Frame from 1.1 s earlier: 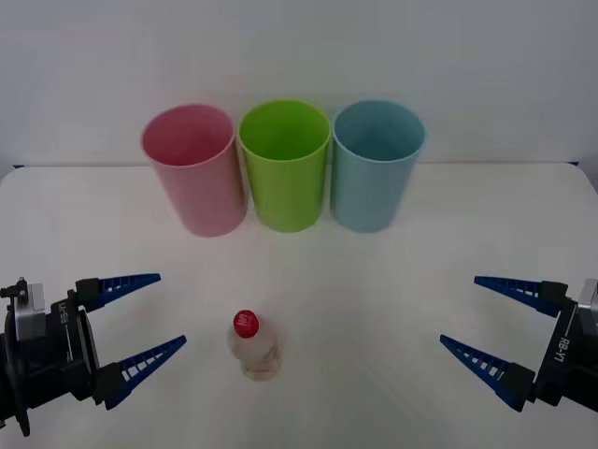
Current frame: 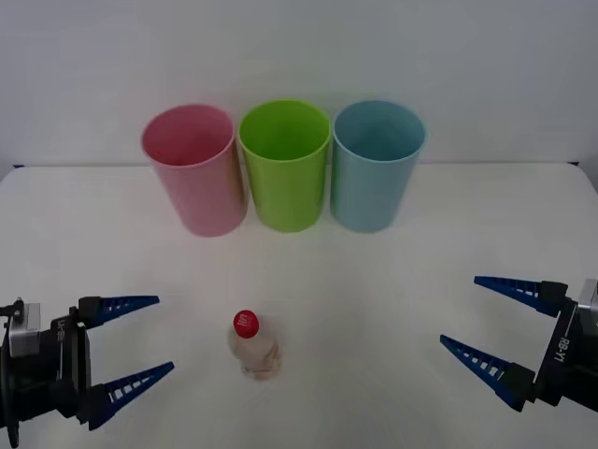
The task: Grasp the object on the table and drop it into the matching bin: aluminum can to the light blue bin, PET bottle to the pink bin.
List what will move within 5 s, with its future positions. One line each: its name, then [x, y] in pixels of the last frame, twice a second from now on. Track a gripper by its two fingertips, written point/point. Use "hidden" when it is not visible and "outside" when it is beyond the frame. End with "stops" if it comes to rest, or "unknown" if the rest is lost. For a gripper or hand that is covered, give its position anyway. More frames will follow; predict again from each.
clear PET bottle with red cap: [254, 346] [254, 346] [254, 346] [254, 346] [254, 346] [252, 338] [250, 335] [230, 290] [185, 196] [147, 113] [141, 71]
left gripper: [159, 299]/[173, 365] [182, 315]/[195, 385] [203, 321]/[219, 389] [226, 316]/[250, 379] [258, 307]/[279, 362] [256, 312]/[278, 346] [259, 320]/[275, 344] [236, 277]/[256, 300] [190, 182]/[216, 204] [149, 99]/[179, 117] [140, 58]/[170, 72]

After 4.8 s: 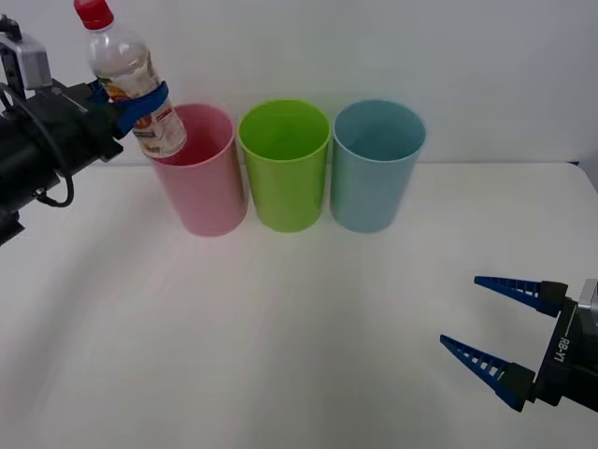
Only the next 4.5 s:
clear PET bottle with red cap: [134, 82] [148, 59] [151, 61] [157, 70] [196, 171] [202, 189] stops
left gripper: [134, 69]/[165, 84] [146, 46]/[175, 58] [148, 44]/[178, 57] [150, 45]/[183, 59] [142, 45]/[194, 62] [140, 43]/[190, 61] [116, 76]/[156, 101] [103, 129]/[137, 163] [96, 186]/[124, 230] [90, 239]/[113, 292]

